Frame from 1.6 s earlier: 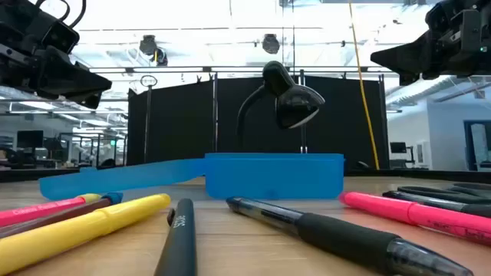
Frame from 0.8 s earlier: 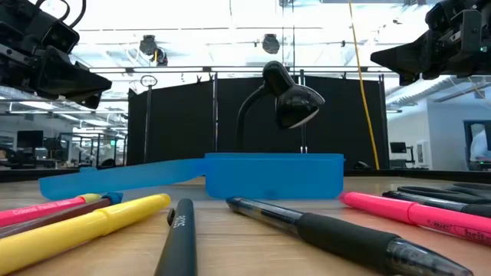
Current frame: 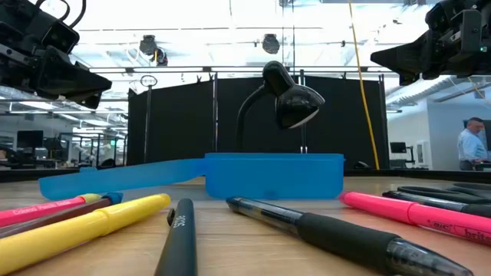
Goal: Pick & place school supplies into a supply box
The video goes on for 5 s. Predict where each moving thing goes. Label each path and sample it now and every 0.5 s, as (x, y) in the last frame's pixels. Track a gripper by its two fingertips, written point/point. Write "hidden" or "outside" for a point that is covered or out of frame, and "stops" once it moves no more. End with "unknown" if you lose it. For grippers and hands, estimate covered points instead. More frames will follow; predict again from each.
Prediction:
robot's left gripper: (111, 84)/(107, 82) (111, 84)/(107, 82) (111, 84)/(107, 82) (111, 84)/(107, 82) (114, 65)/(111, 63) (120, 53)/(117, 52) (125, 39)/(123, 39) stops
robot's right gripper: (372, 71)/(372, 71) (372, 71)/(372, 71) (372, 71)/(372, 71) (372, 71)/(372, 71) (372, 71)/(372, 71) (371, 21)/(371, 21) outside (379, 38)/(379, 38) (413, 128)/(429, 130) (428, 160)/(463, 161) (435, 193)/(471, 194)

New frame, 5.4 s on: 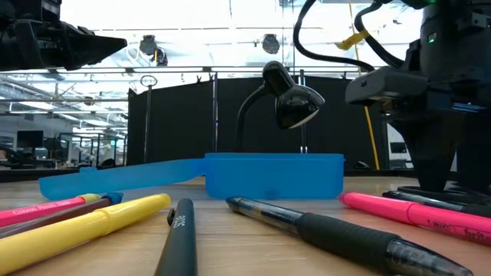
black-handled scissors: (457, 192) (457, 192) (459, 192) (461, 190) (442, 145) (359, 71) (275, 136) (273, 153) hidden hidden hidden
blue plastic supply box: (212, 176) (212, 176) (212, 176) (212, 176) (212, 176) (212, 176) (212, 176) (212, 176) (218, 177) (223, 177) (228, 177)
robot's left gripper: (126, 42)/(125, 42) (126, 41)/(124, 41) (126, 41)/(124, 41) (126, 41)/(124, 41) (126, 41)/(124, 41) (126, 38)/(124, 37) (125, 35)/(123, 35) (125, 33)/(123, 32) stops
robot's right gripper: (443, 216)/(478, 217) outside outside (473, 216)/(485, 214) (430, 154)/(441, 156) (295, 77)/(303, 83) (252, 131)/(259, 136) (255, 147)/(263, 151) (265, 153)/(273, 156) (277, 184)/(284, 185) (268, 168)/(281, 172)

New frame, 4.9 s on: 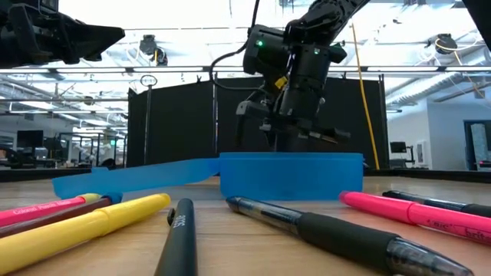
robot's left gripper: (124, 32)/(122, 31) (124, 33)/(122, 32) (126, 46)/(124, 46) (132, 61)/(132, 61) (130, 93)/(129, 93) (129, 97)/(128, 97) (127, 104)/(127, 102) (132, 70)/(132, 70) (88, 78)/(89, 77) (82, 154)/(89, 153) (81, 161)/(117, 155)
robot's right gripper: (271, 173)/(284, 177) (263, 143)/(277, 149) (282, 42)/(282, 42) (319, 88)/(319, 88) (342, 95)/(342, 95) (357, 74)/(357, 74) (370, 94)/(370, 94) (374, 109)/(374, 109) (367, 84)/(367, 84) stops

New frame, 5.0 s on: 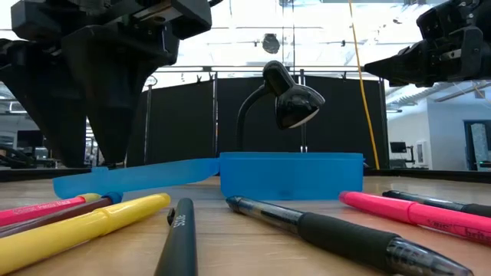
pink pencil with yellow tip: (42, 209) (42, 209) (40, 207) (38, 207) (35, 205) (42, 175) (81, 126) (204, 94) (264, 114) (253, 141) (243, 153)
maroon pen with blue end: (57, 217) (57, 217) (84, 237) (117, 238) (116, 238) (112, 239) stops
yellow highlighter: (78, 230) (78, 230) (115, 240) (153, 238) (153, 238) (150, 238) stops
matte black pen: (180, 240) (180, 240) (180, 240) (281, 246) stops
robot's left gripper: (81, 161)/(117, 155) (72, 167)/(107, 164) (61, 201)/(98, 201) (54, 207)/(87, 208) (80, 207)/(83, 207) (65, 192)/(67, 192) (154, 117)/(157, 115) (283, 79)/(285, 77) (272, 109)/(274, 109) (254, 130)/(257, 129) (247, 140)/(251, 139)
robot's right gripper: (367, 81)/(367, 81) (367, 83)/(367, 83) (368, 87)/(368, 87) (368, 87)/(368, 87) (369, 89)/(369, 89) (369, 91)/(369, 91) (369, 92)/(369, 92) (369, 91)/(369, 91) (369, 90)/(369, 90) (367, 81)/(367, 81) (366, 77)/(366, 77)

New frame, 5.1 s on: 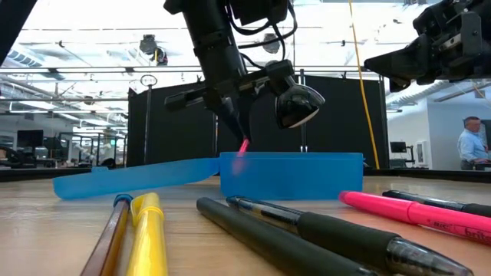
pink pencil with yellow tip: (241, 156) (245, 156) (247, 179) (259, 176) (259, 171) hidden hidden hidden hidden hidden hidden
robot's left gripper: (248, 140)/(250, 140) (252, 140)/(253, 140) (254, 167)/(256, 166) (258, 165)/(268, 162) (259, 151)/(276, 145) (236, 150)/(247, 148) (237, 139)/(246, 138) (198, 20)/(201, 17) (173, 56)/(170, 52) (150, 96)/(148, 94) (150, 95)/(148, 95)
robot's right gripper: (366, 78)/(366, 78) (366, 77)/(366, 77) (366, 76)/(366, 76) (366, 77)/(366, 77) (366, 78)/(366, 78) (366, 78)/(366, 78) (367, 78)/(367, 78) (368, 65)/(368, 65) (369, 78)/(369, 78) (356, 72)/(356, 72) outside

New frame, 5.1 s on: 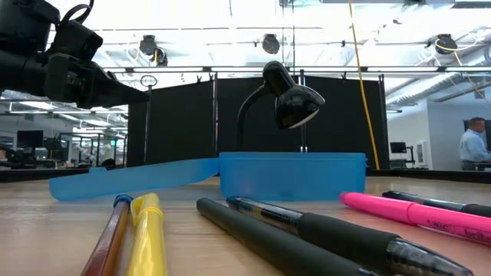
black gel pen with clear barrel: (443, 205) (443, 205) (443, 205) (448, 206) (464, 208) (468, 207) hidden hidden hidden hidden (489, 198)
pink highlighter: (422, 215) (422, 215) (422, 215) (423, 216) (432, 225) (442, 236) stops
robot's left gripper: (150, 95)/(148, 95) (149, 103)/(146, 103) (147, 111)/(144, 110) stops
robot's right gripper: outside (452, 136)/(452, 136) (430, 124)/(450, 140) (482, 195)/outside (463, 206)/(488, 209) outside outside outside outside outside outside

